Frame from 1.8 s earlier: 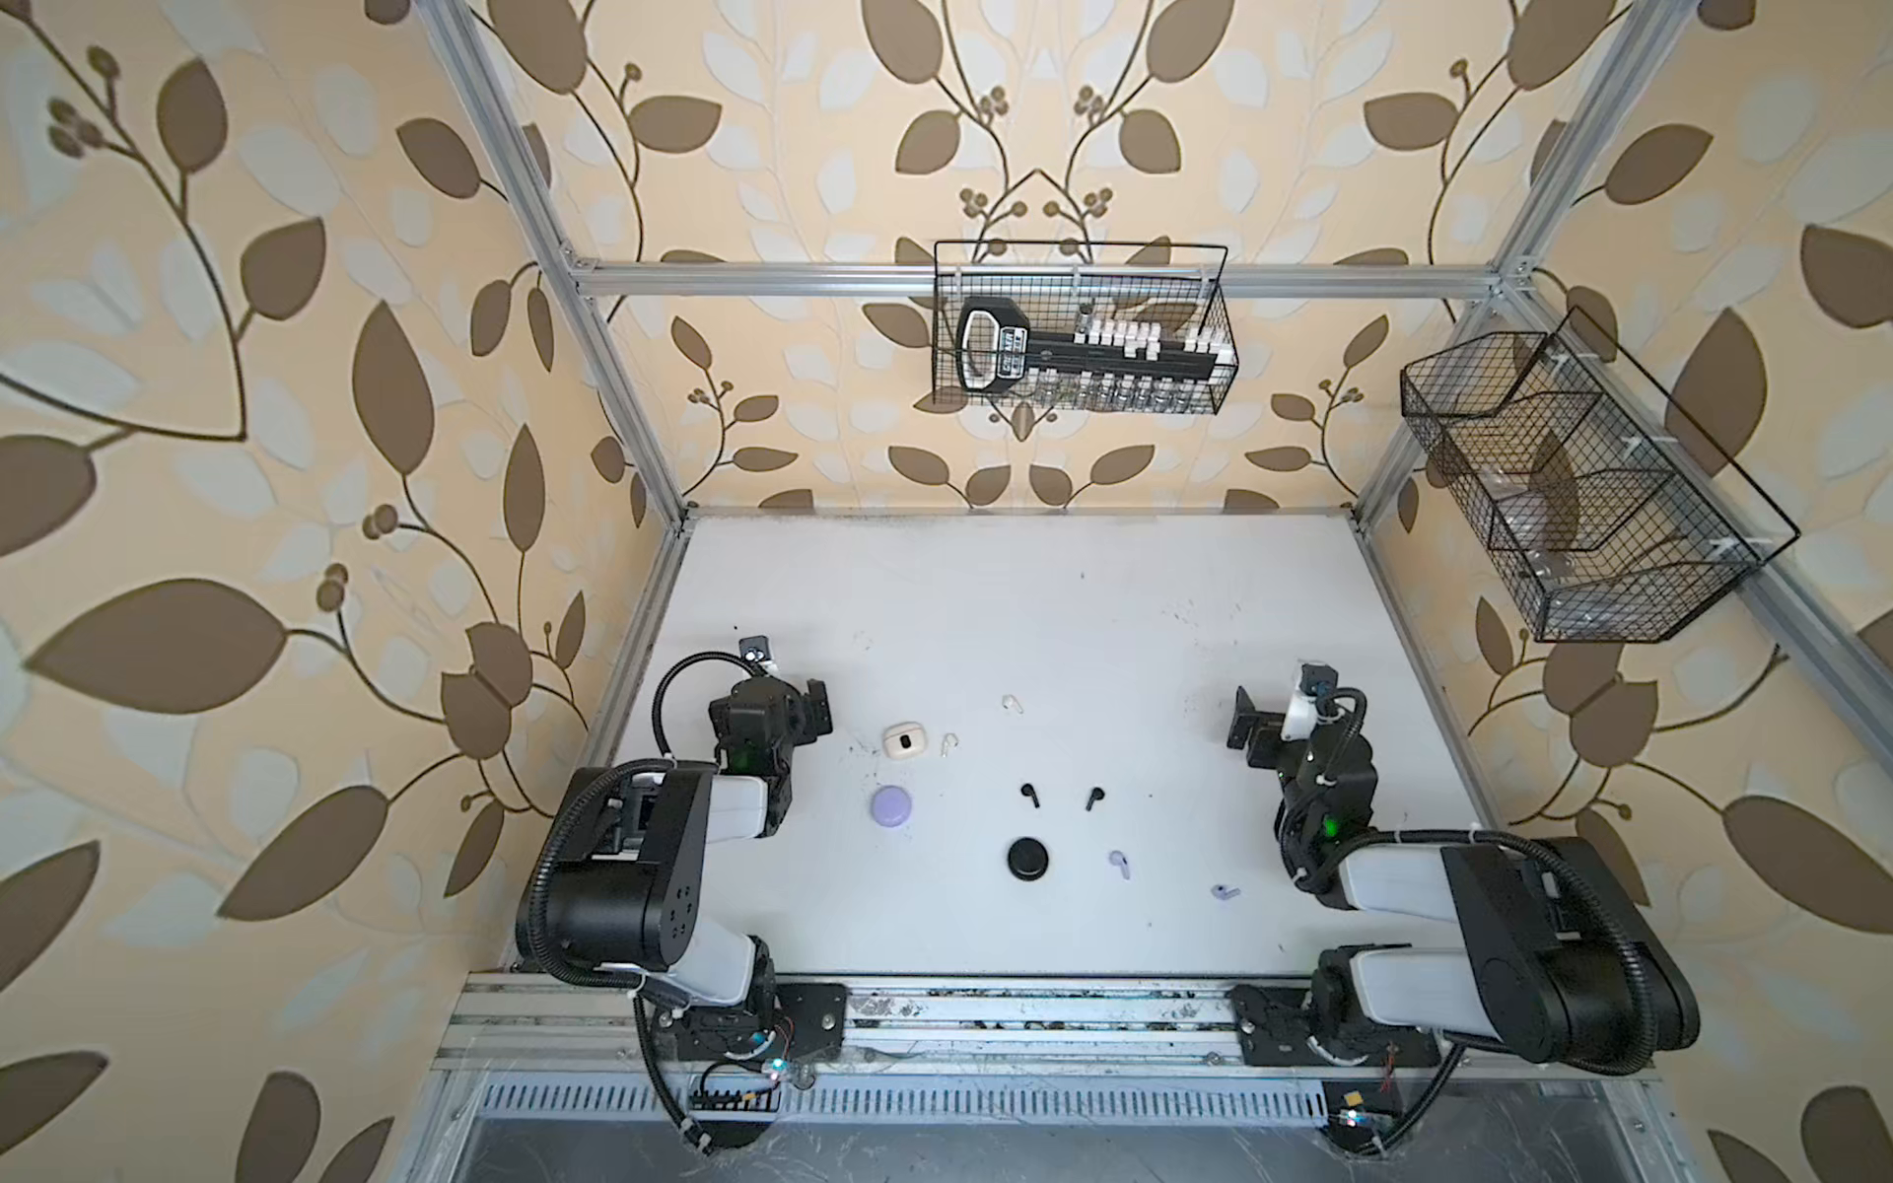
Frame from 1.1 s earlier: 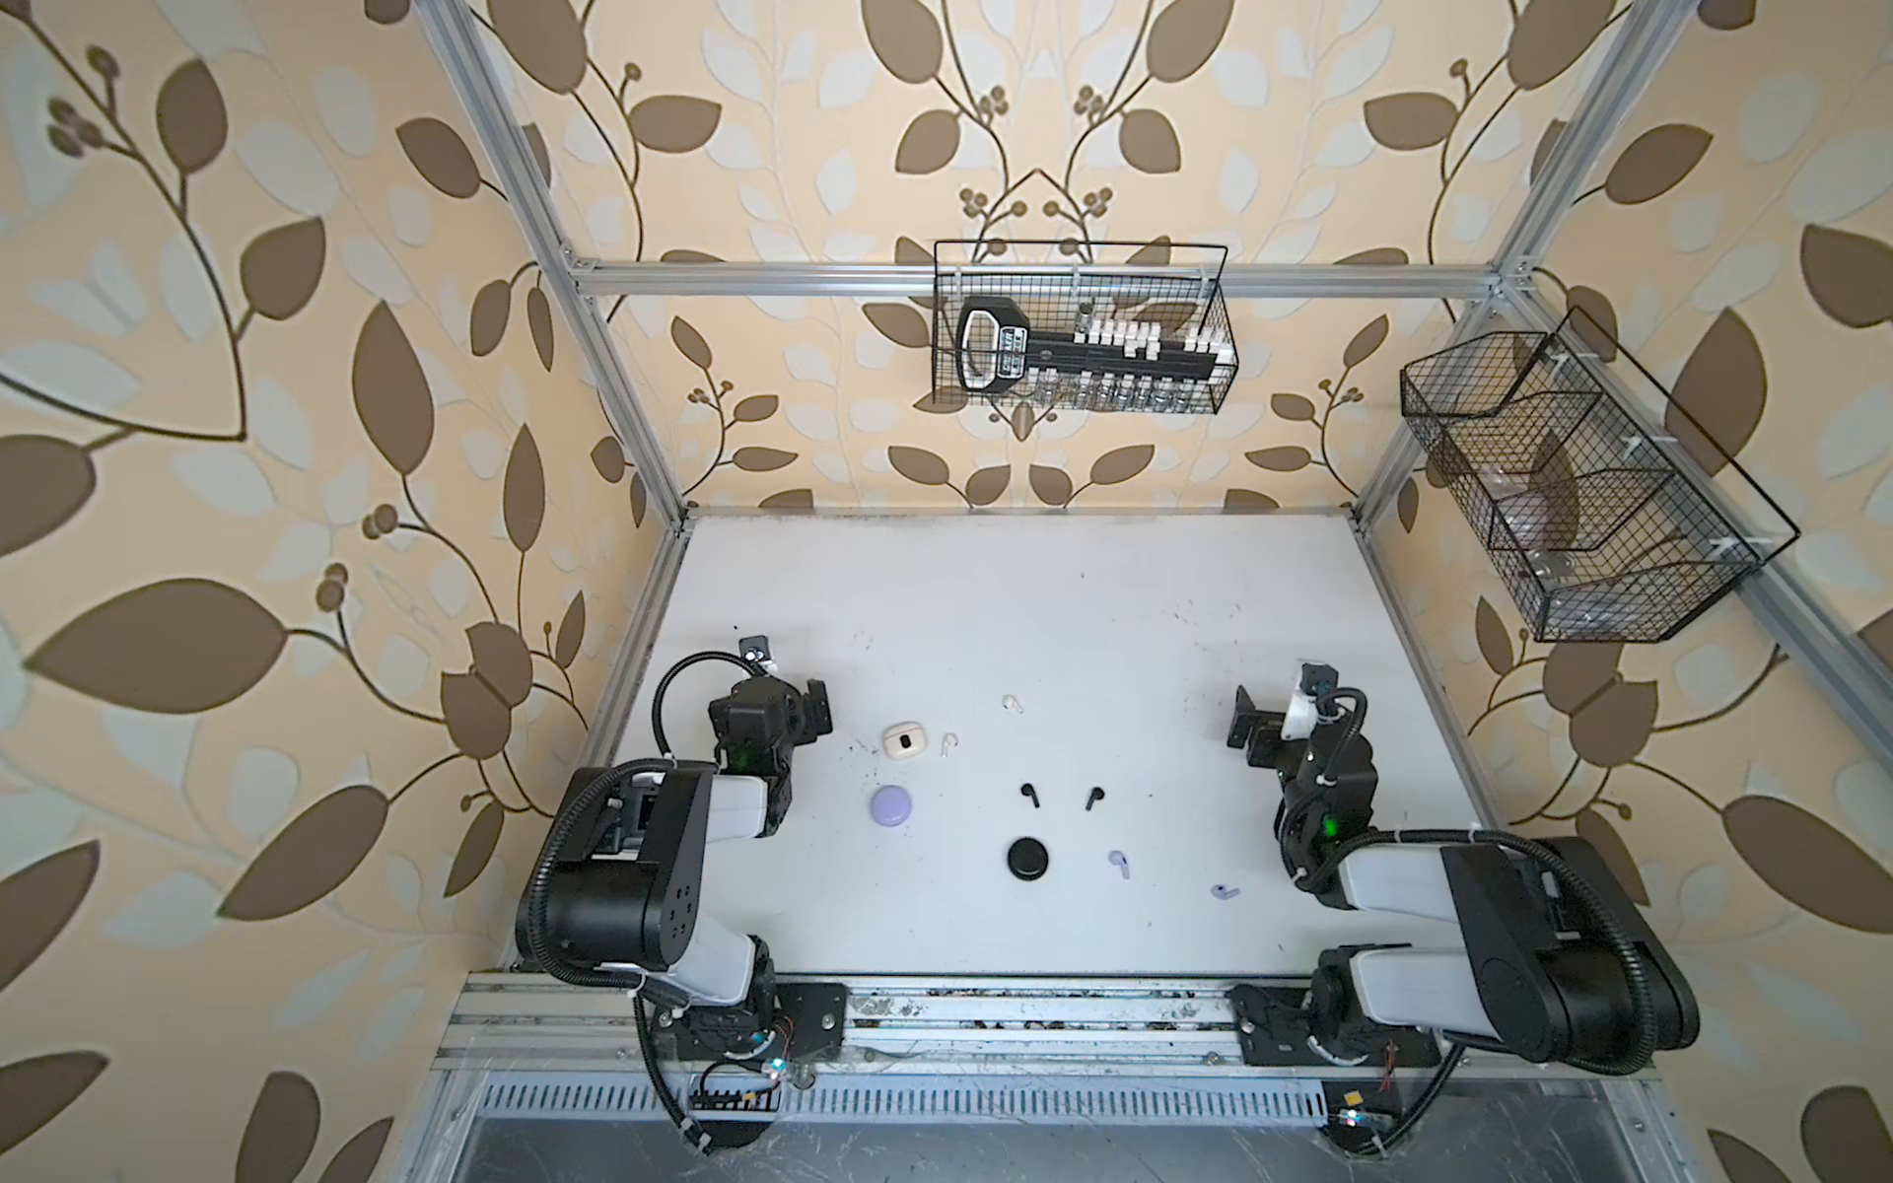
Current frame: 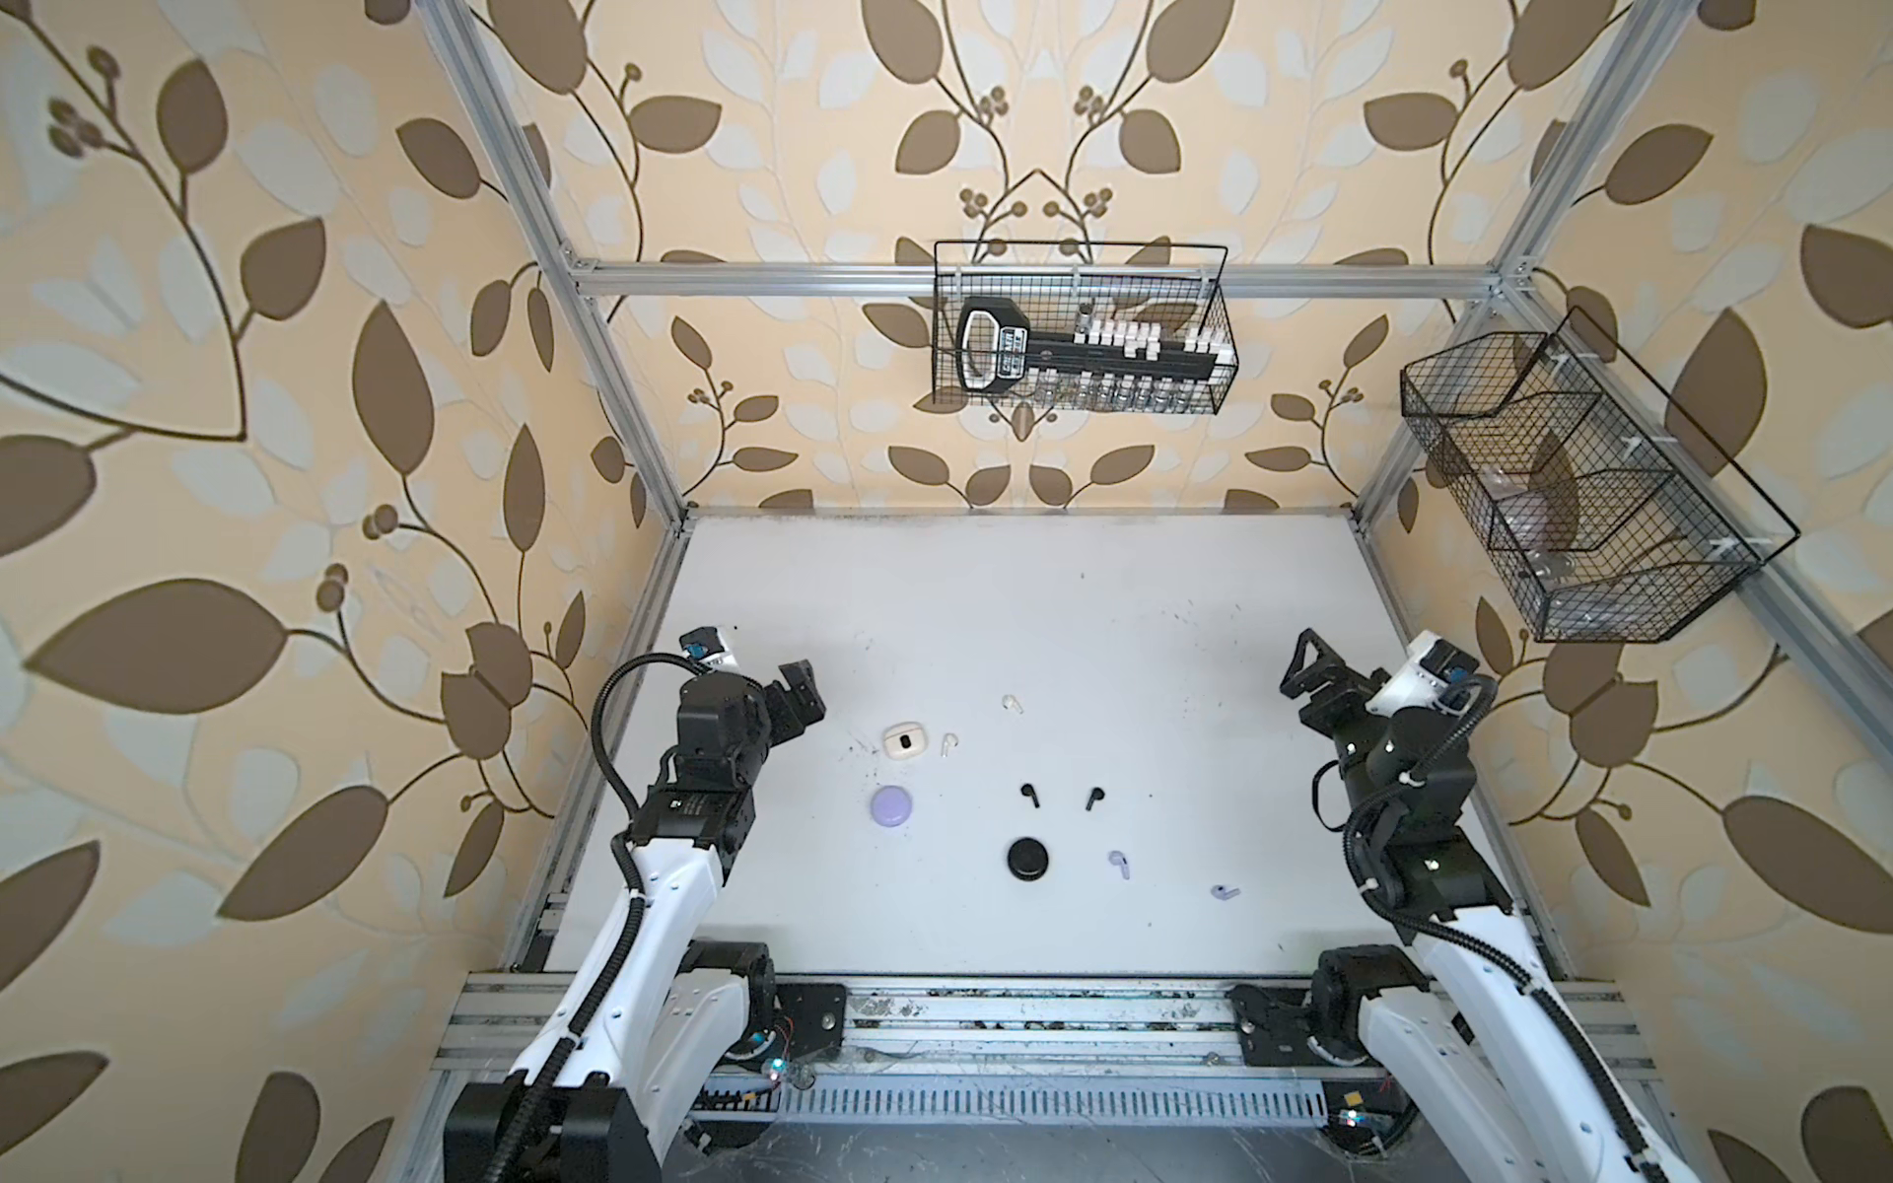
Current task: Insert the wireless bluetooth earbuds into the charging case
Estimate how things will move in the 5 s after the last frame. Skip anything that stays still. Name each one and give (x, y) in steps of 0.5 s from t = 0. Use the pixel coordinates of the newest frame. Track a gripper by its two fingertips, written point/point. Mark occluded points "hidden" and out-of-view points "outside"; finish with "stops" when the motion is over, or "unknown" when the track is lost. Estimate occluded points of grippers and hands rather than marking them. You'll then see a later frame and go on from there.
robot's left gripper: (739, 694)/(807, 666) (747, 768)/(810, 729) (726, 800)/(787, 752) (734, 803)/(794, 756) stops
robot's right gripper: (1305, 634)/(1370, 671) (1102, 814)/(1152, 794) (988, 768)/(1034, 744) (894, 712)/(937, 695) (874, 721)/(919, 704) (865, 747)/(908, 727) (880, 766)/(922, 743) (895, 767)/(936, 732) (892, 768)/(928, 730) (896, 770)/(926, 737) (893, 764)/(913, 740)

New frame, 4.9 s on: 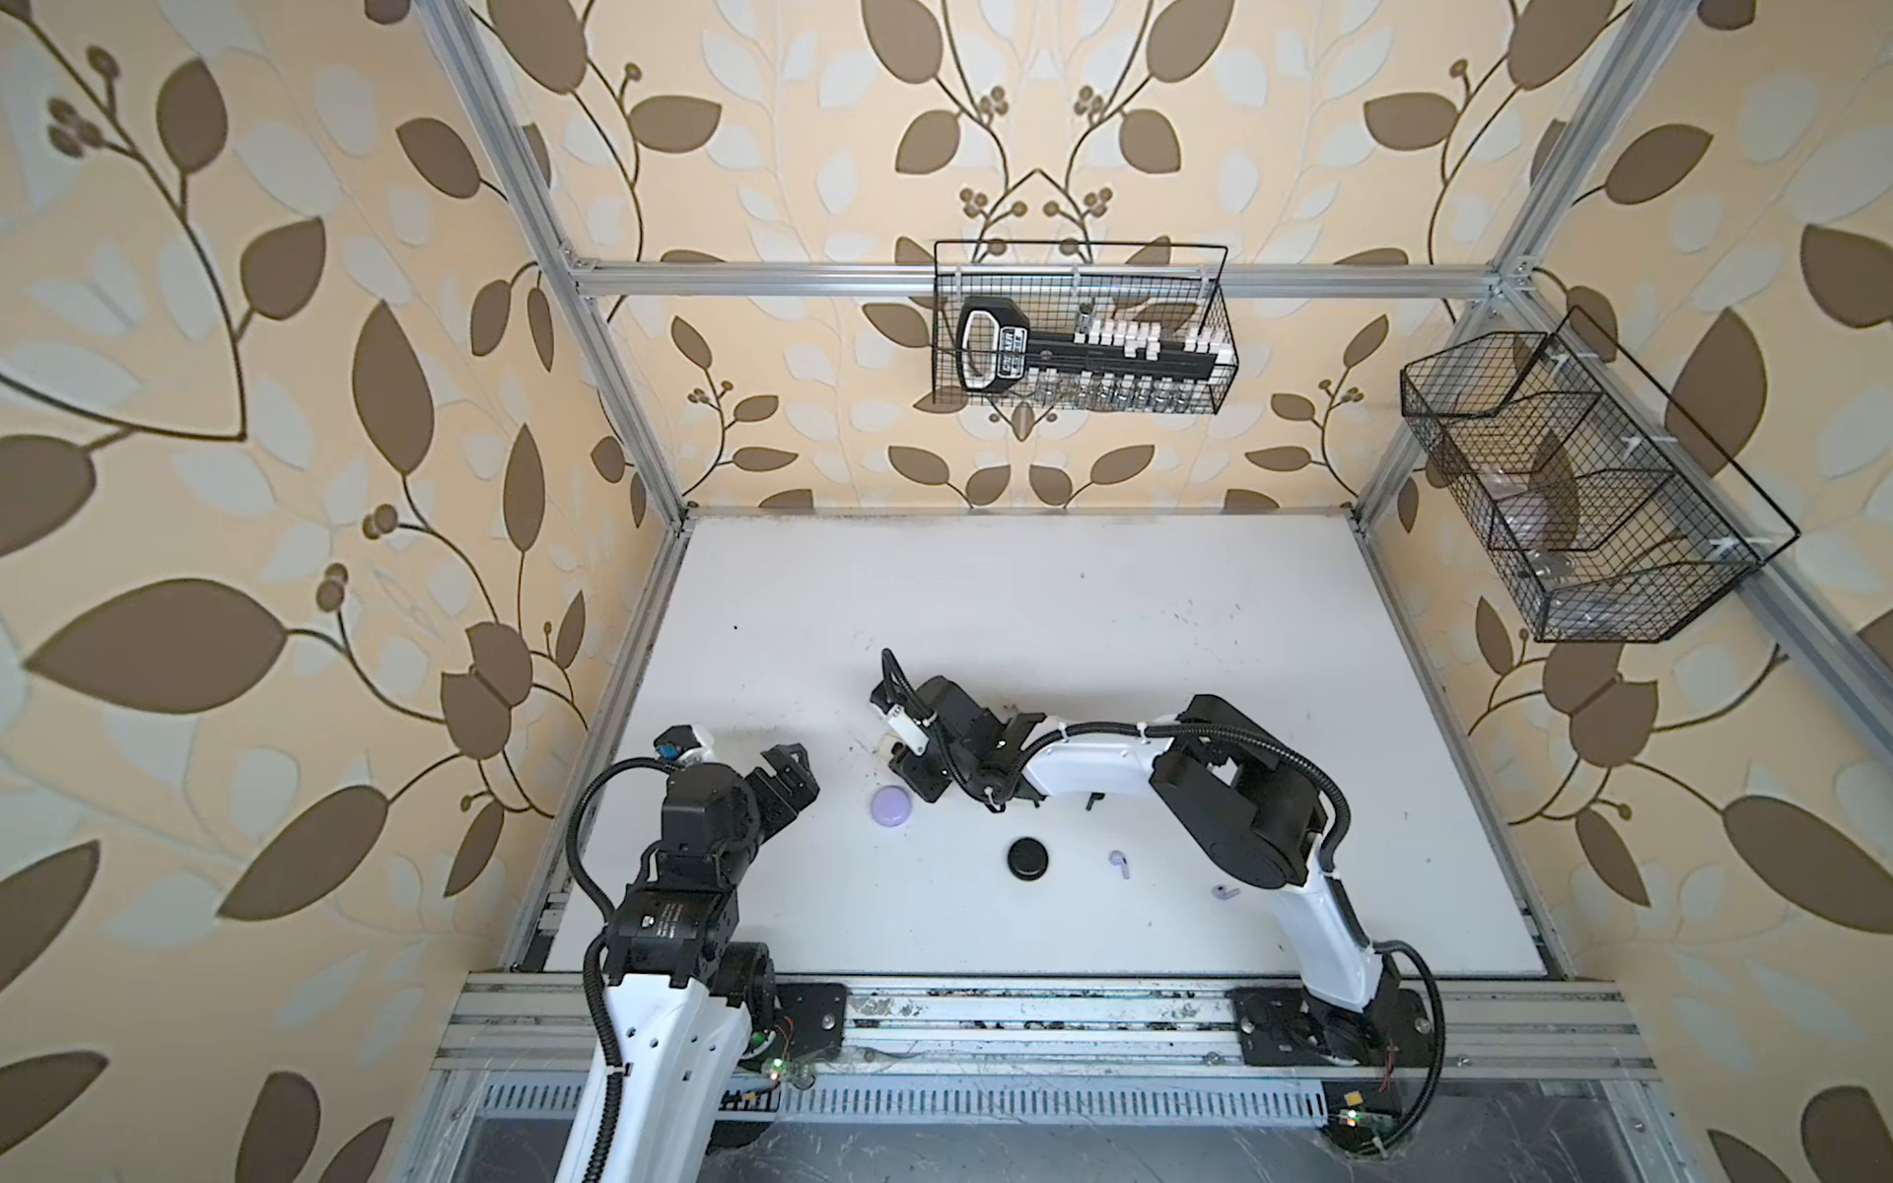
white charging case: (899, 751) (937, 748) (977, 749) (1026, 781) (1025, 794) (1017, 804) (1009, 798) (1002, 796) stops
robot's left gripper: (741, 796)/(800, 751) (742, 796)/(799, 748) (818, 759)/(862, 732) (910, 781)/(948, 782) (954, 792)/(989, 802) (983, 803)/(1009, 816) (995, 807)/(1016, 818) (1002, 804)/(1014, 810) stops
robot's right gripper: (893, 764)/(915, 739) (908, 770)/(927, 746) (975, 768)/(996, 743) (1023, 803)/(1040, 773) (1021, 820)/(1036, 785) (1007, 835)/(1021, 799) (996, 823)/(1013, 789) stops

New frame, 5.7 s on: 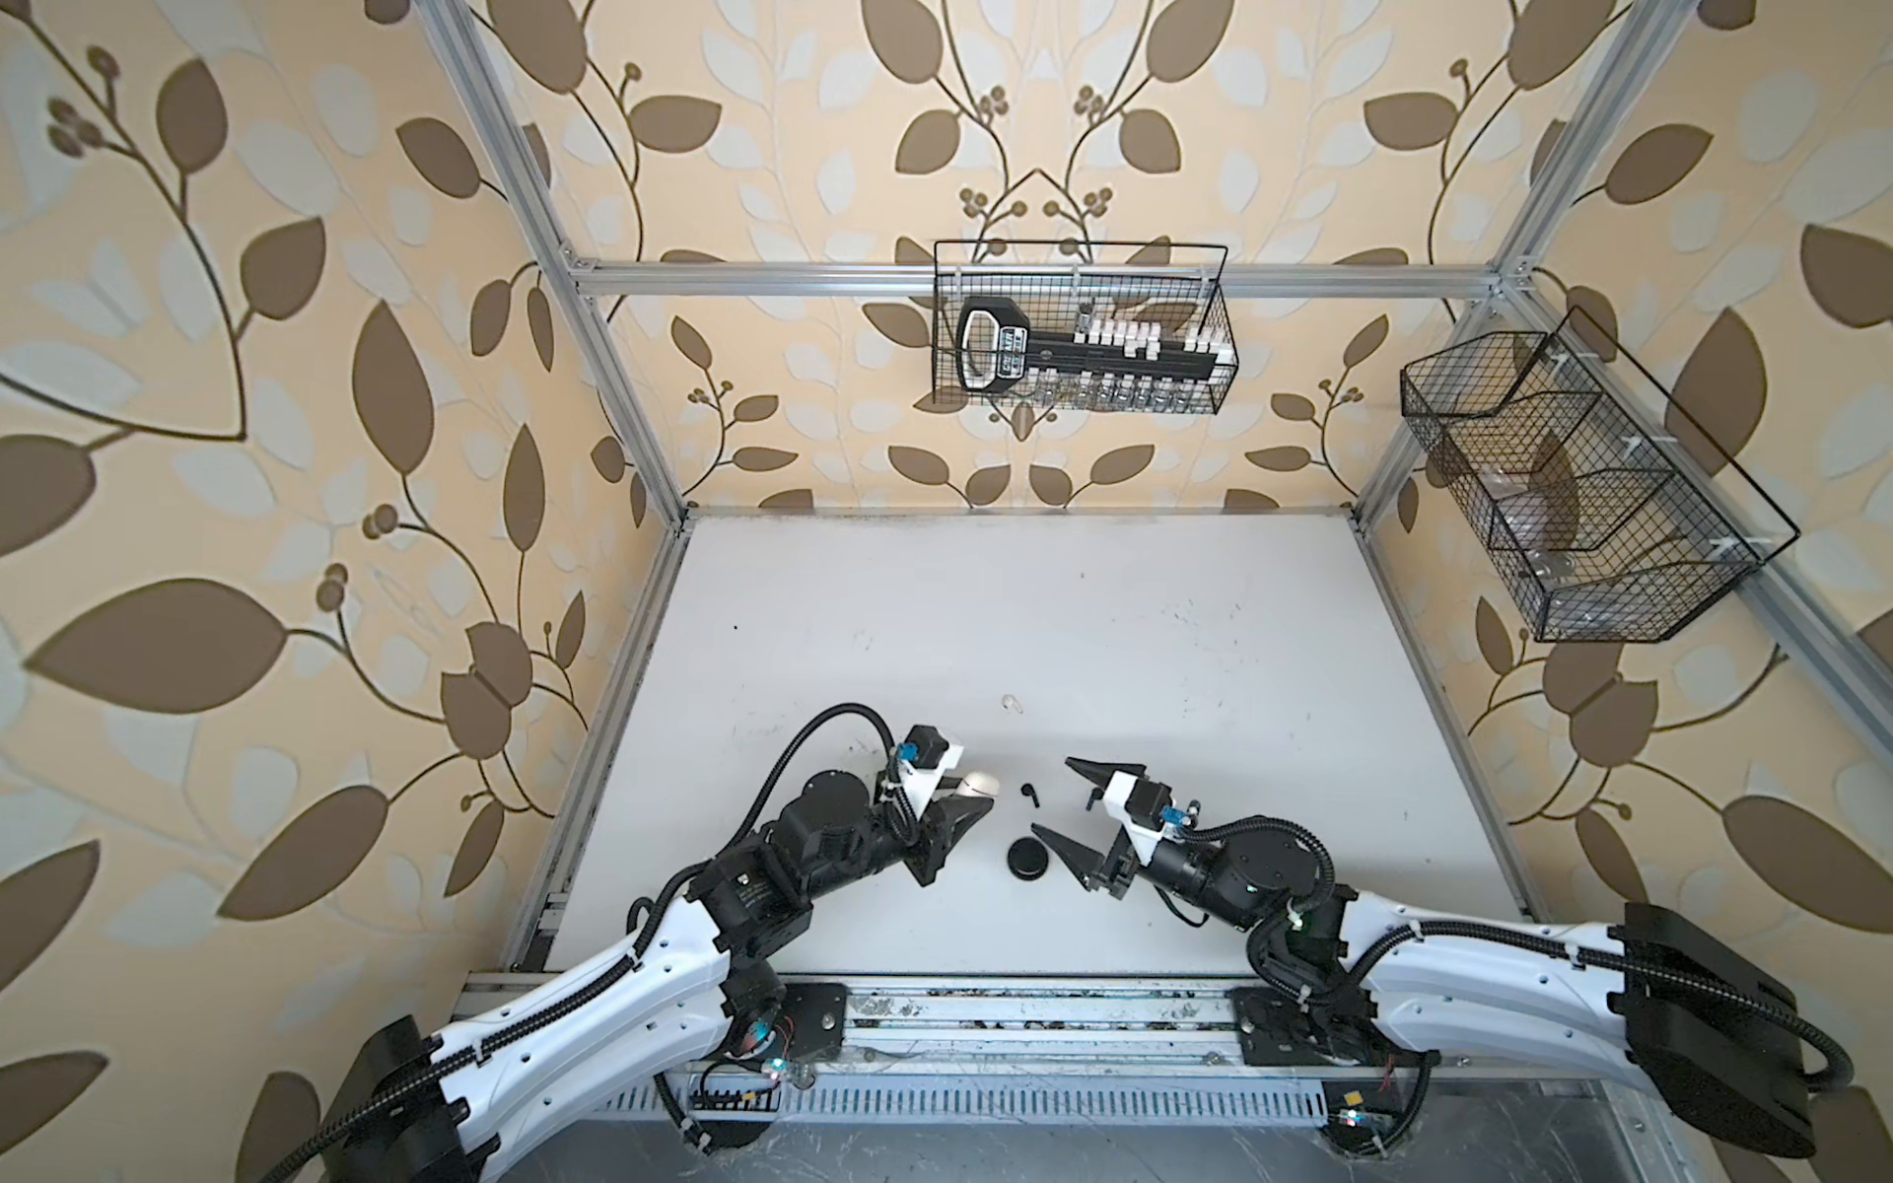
white charging case: (976, 790) (993, 828) (1003, 852) (1000, 852) (1000, 842) (1000, 842) (1002, 855) (1003, 860) (1003, 858) (1003, 858) (996, 815)
robot's left gripper: (978, 788)/(990, 802) (1000, 842)/(1005, 862) (1005, 851)/(1009, 871) (1004, 851)/(1008, 871) (1002, 840)/(1007, 860) (1004, 847)/(1008, 867) (1006, 858)/(1009, 879) (1008, 864)/(1009, 885) (1011, 860)/(1014, 885) (1011, 860)/(1014, 882) (1002, 819)/(1009, 838)
robot's right gripper: (1033, 828)/(1064, 766) (1031, 851)/(1049, 795) (1022, 862)/(1037, 809) (1011, 865)/(1026, 811) (1013, 842)/(1028, 802) (1016, 830)/(1032, 792) (1000, 844)/(1007, 813) (1003, 847)/(1005, 838) (1005, 843)/(1007, 835) (1004, 842)/(1006, 833) (1019, 819)/(1045, 768)

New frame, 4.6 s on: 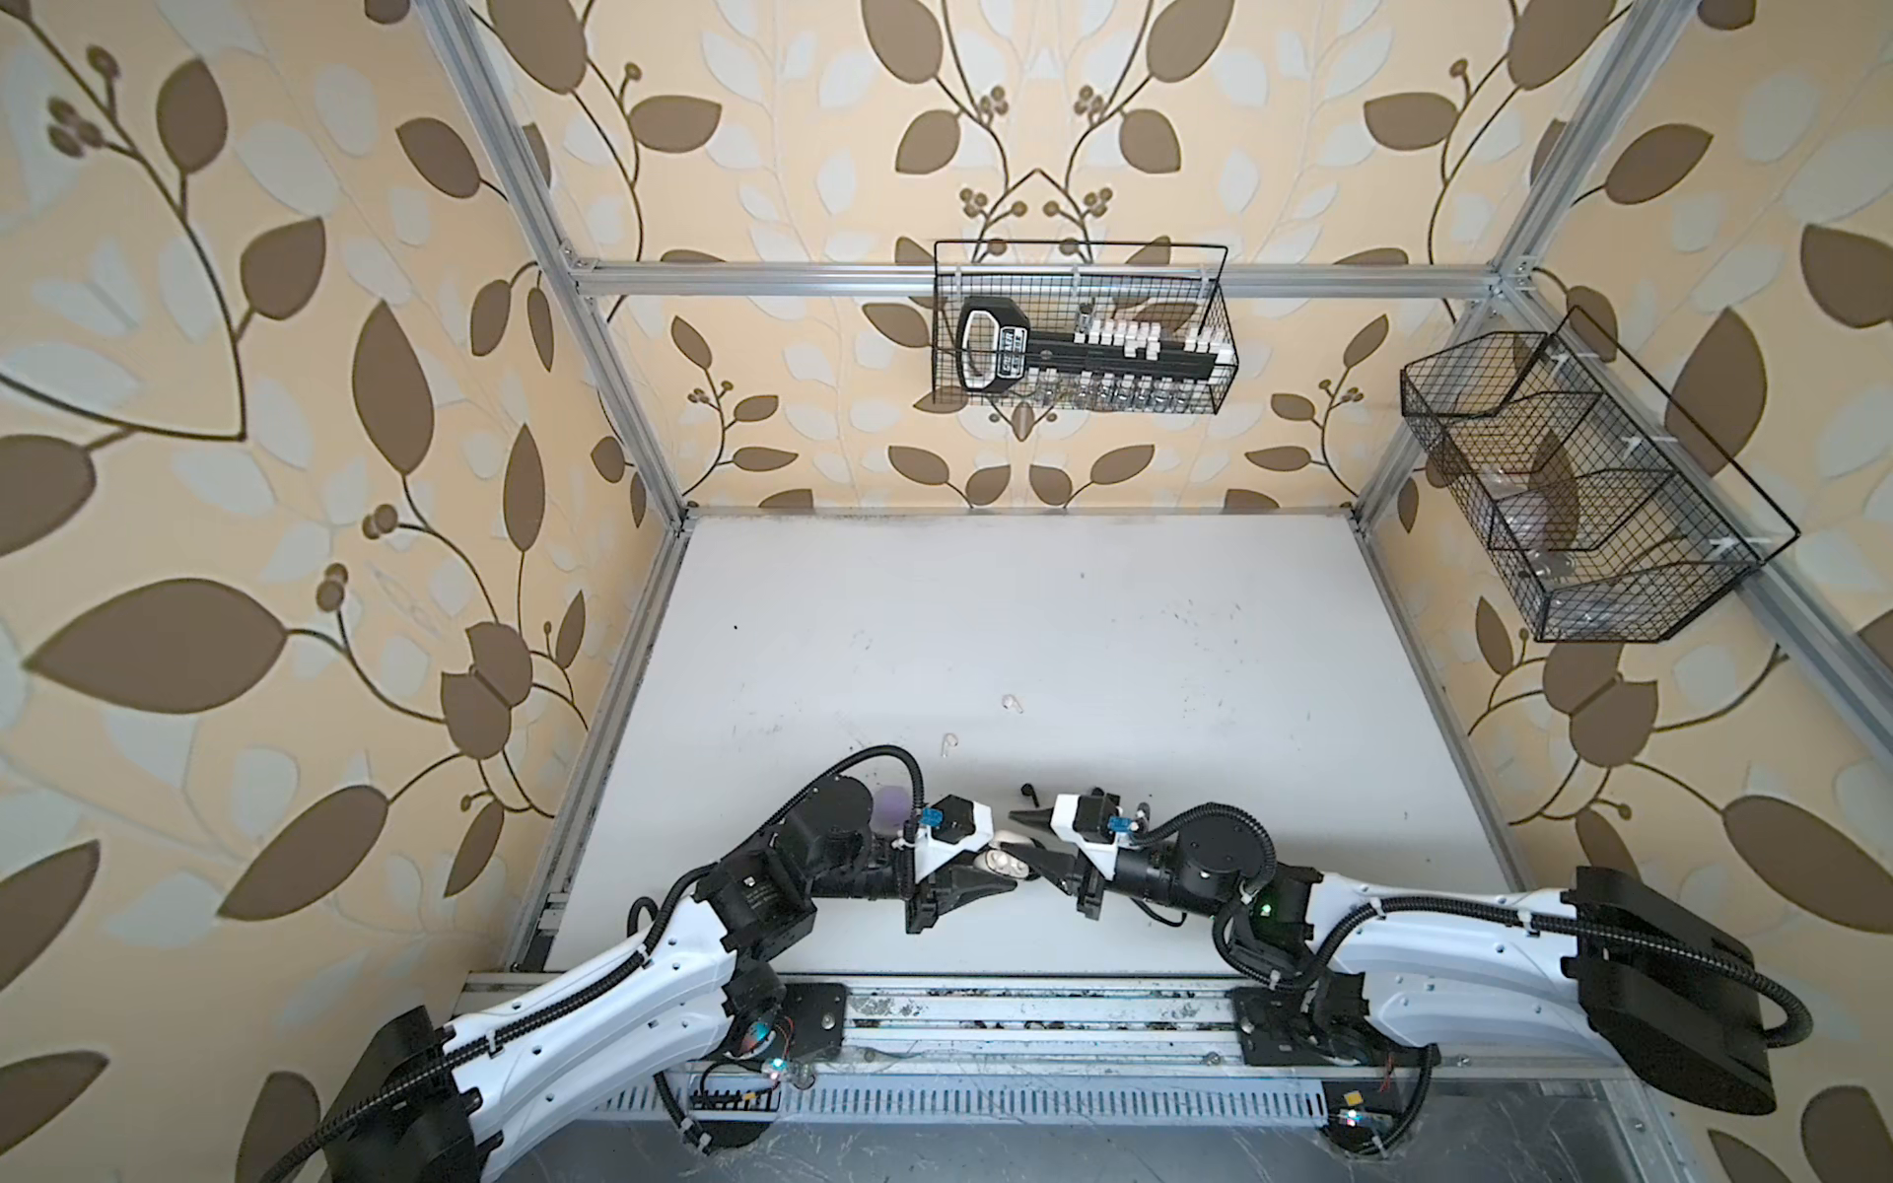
white charging case: (1003, 858) (994, 804) (915, 760) (884, 753) (872, 751) (872, 751) (872, 751) (872, 751) (872, 751) (876, 752) (897, 757)
robot's left gripper: (1011, 859)/(1014, 881) (996, 807)/(1004, 826) (912, 752)/(924, 763) (888, 756)/(902, 765) (877, 756)/(892, 763) (877, 758)/(892, 765) (877, 758)/(892, 766) (877, 758)/(892, 766) (878, 759)/(893, 767) (878, 759)/(893, 767) (902, 763)/(915, 772)
robot's right gripper: (1002, 849)/(1009, 821) (1030, 788)/(1059, 745) (1029, 725)/(1065, 708) (960, 752)/(1002, 737) (935, 734)/(973, 721) (930, 738)/(965, 726) (945, 738)/(967, 730) (955, 739)/(970, 734) (955, 744)/(973, 738) (955, 740)/(967, 737) (981, 751)/(992, 749)

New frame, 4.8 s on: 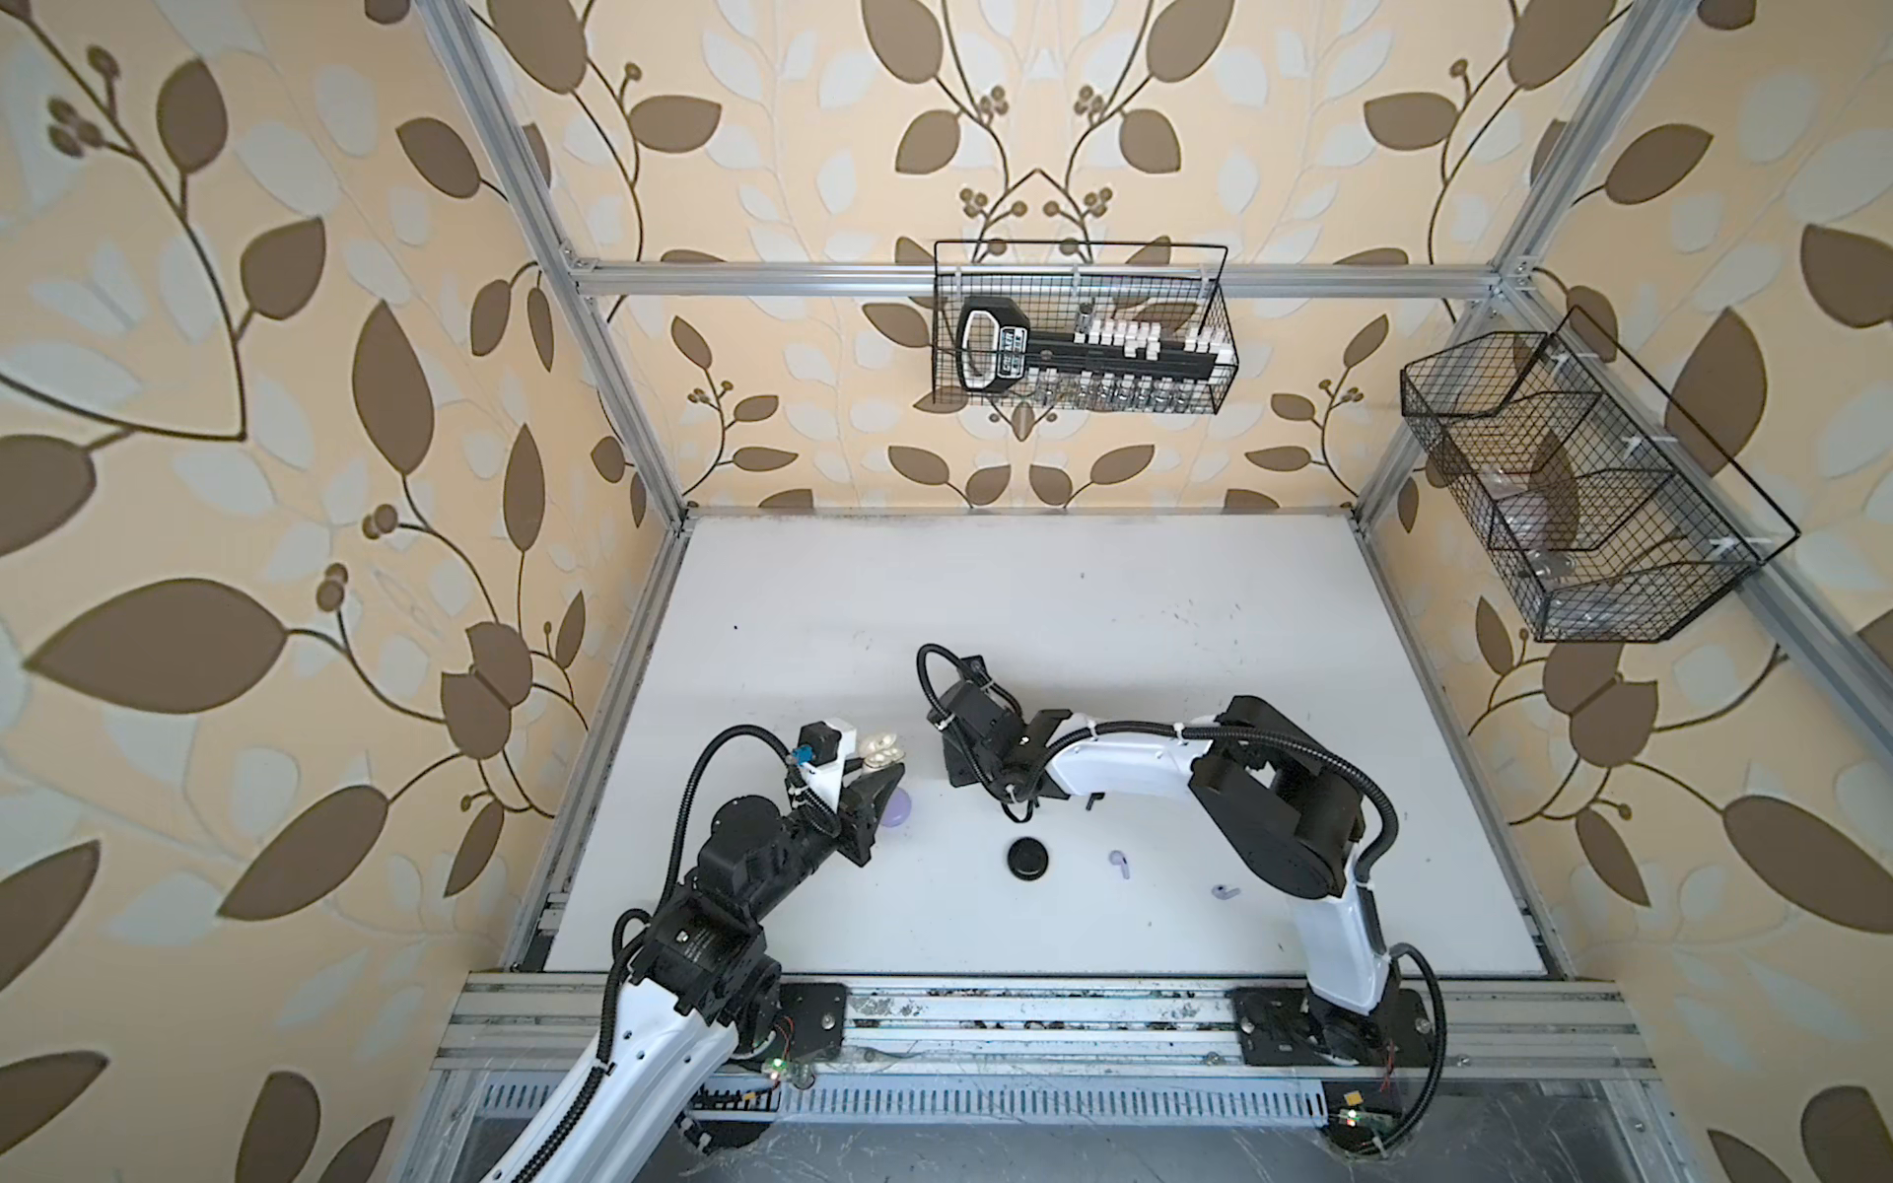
white charging case: (881, 754) (920, 760) (954, 755) (982, 751) (1002, 747) stops
robot's left gripper: (886, 758)/(900, 767) (927, 769)/(939, 778) (962, 765)/(973, 775) (988, 758)/(998, 770) (1014, 756)/(1024, 768) (1022, 751)/(1031, 763) (1023, 748)/(1031, 759) (1022, 747)/(1031, 758) (1021, 752)/(1030, 763) (1024, 759)/(1032, 770) (1005, 751)/(1015, 761)
robot's right gripper: (963, 744)/(974, 742) (1002, 735)/(1011, 735) (1020, 721)/(1028, 722) (1037, 717)/(1045, 718) (1025, 721)/(1032, 722) (1018, 723)/(1025, 724) (1014, 722)/(1020, 723) (1013, 723)/(1019, 724) (1015, 729)/(1020, 730) (1022, 737)/(1027, 739) (1062, 716)/(1069, 717)

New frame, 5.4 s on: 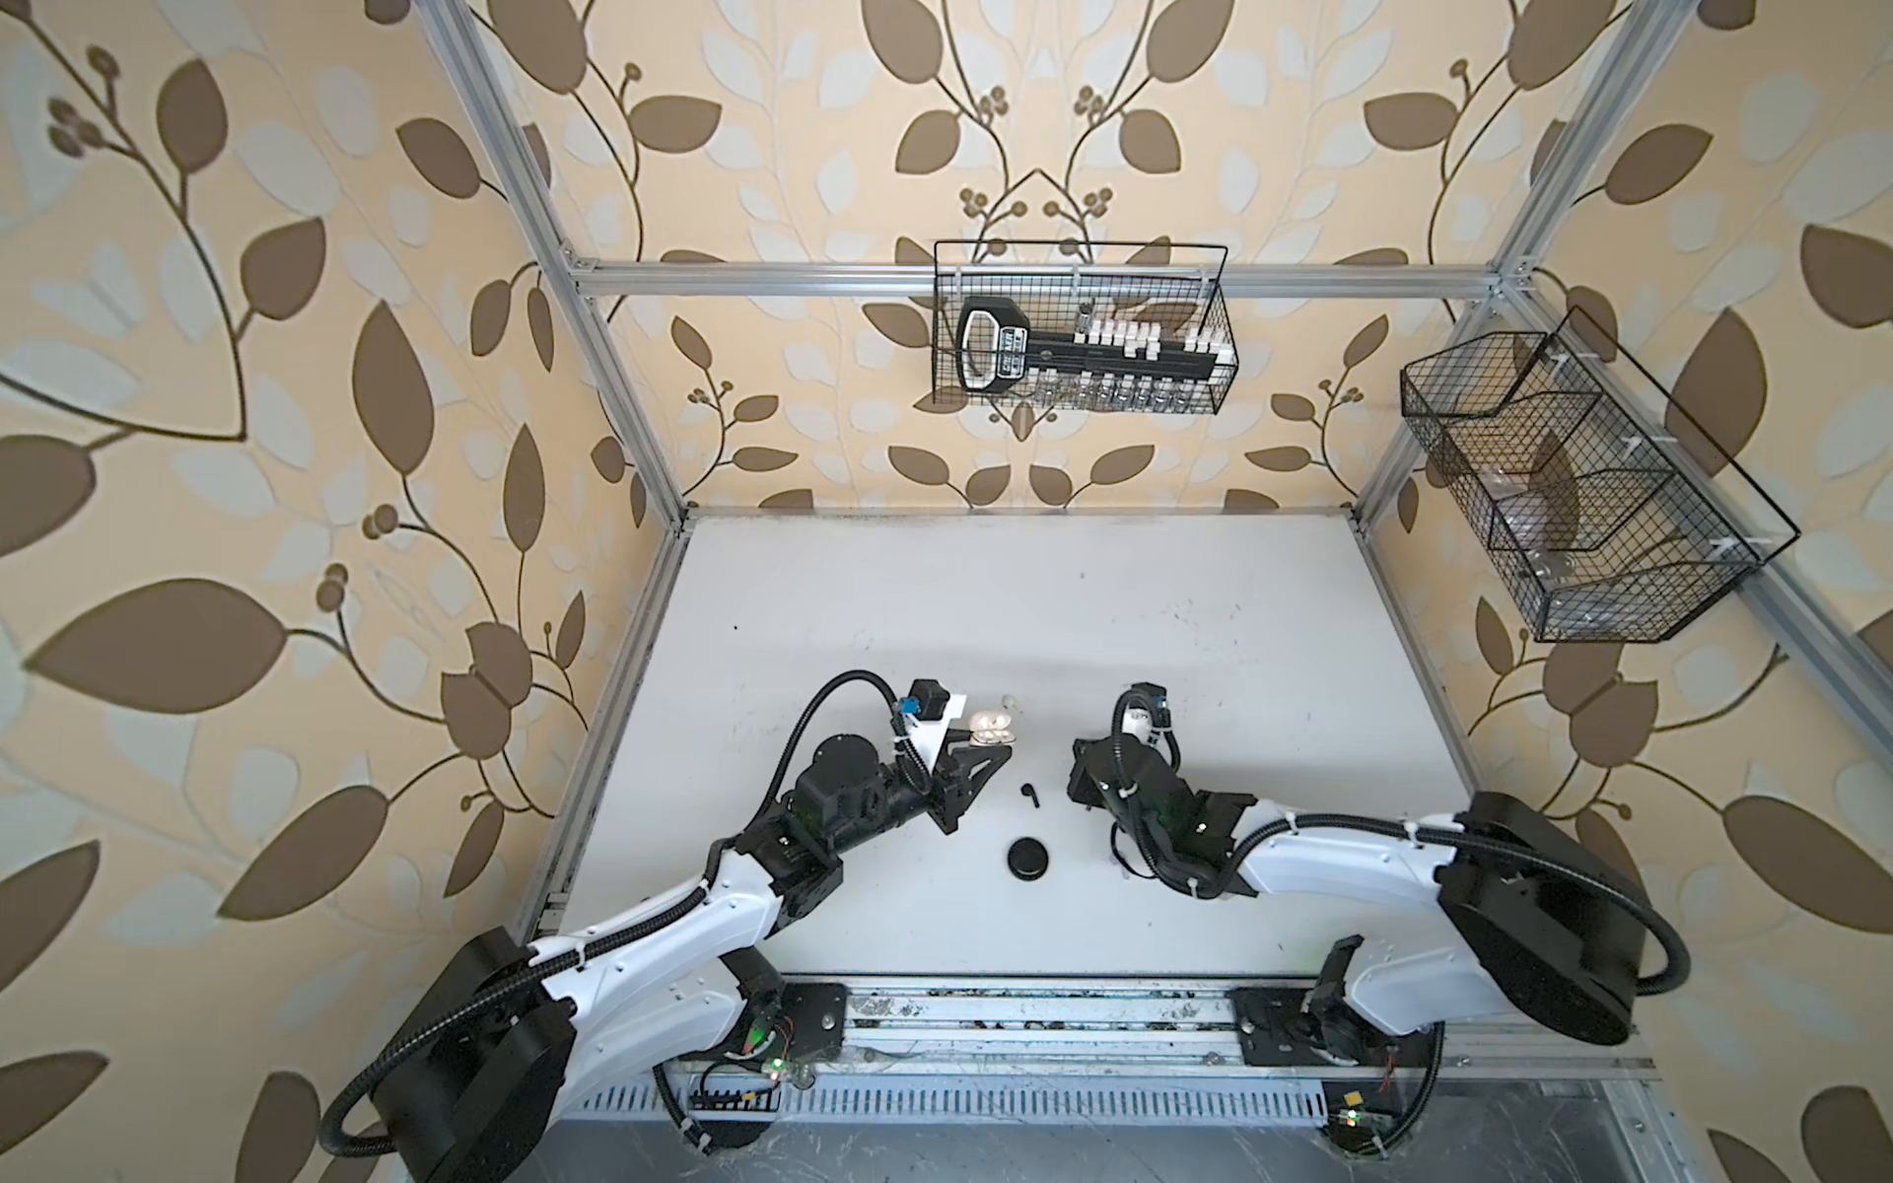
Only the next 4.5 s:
white charging case: (991, 728) (970, 736) (967, 748) (971, 771) (973, 781) (973, 781) (973, 781) (973, 781) (979, 785) (990, 793)
white earbud: (997, 733) (976, 742) (973, 754) (977, 777) (979, 787) (979, 787) (979, 787) (979, 787) (985, 791) (995, 798)
robot's left gripper: (996, 737)/(1007, 749) (976, 743)/(988, 756) (973, 754)/(984, 767) (977, 782)/(986, 798) (979, 787)/(988, 803) (979, 787)/(988, 803) (978, 786)/(987, 802) (978, 786)/(987, 803) (979, 786)/(988, 803) (988, 802)/(996, 819)
robot's right gripper: (1079, 744)/(1086, 746) (1058, 762)/(1071, 764) (1054, 745)/(1095, 742) (1078, 789)/(1115, 778) (1054, 763)/(1090, 753) (1050, 766)/(1076, 759) (1055, 774)/(1073, 769) (1054, 774)/(1073, 769) (1059, 770)/(1069, 768) (1074, 774)/(1083, 775)

